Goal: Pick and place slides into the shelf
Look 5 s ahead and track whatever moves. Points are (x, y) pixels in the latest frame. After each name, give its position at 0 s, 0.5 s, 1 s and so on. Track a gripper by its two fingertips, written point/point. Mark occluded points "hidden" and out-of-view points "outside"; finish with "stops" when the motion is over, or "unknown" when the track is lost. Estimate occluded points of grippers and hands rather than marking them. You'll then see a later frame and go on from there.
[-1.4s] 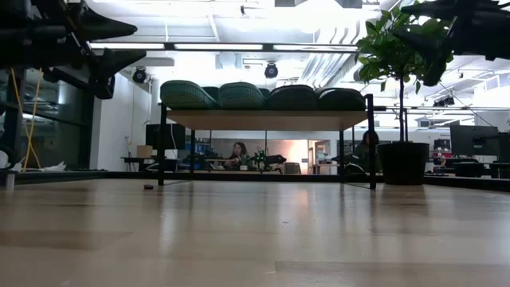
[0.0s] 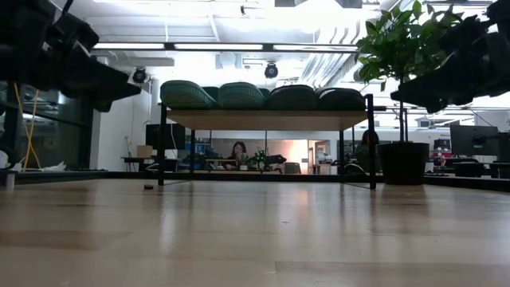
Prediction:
robot's left gripper: (140, 90)/(130, 81) (129, 108)/(115, 100) (129, 108)/(115, 99) (129, 108)/(115, 99) (129, 108)/(115, 99) (129, 108)/(115, 99) (129, 108)/(115, 99) (127, 112)/(112, 103) stops

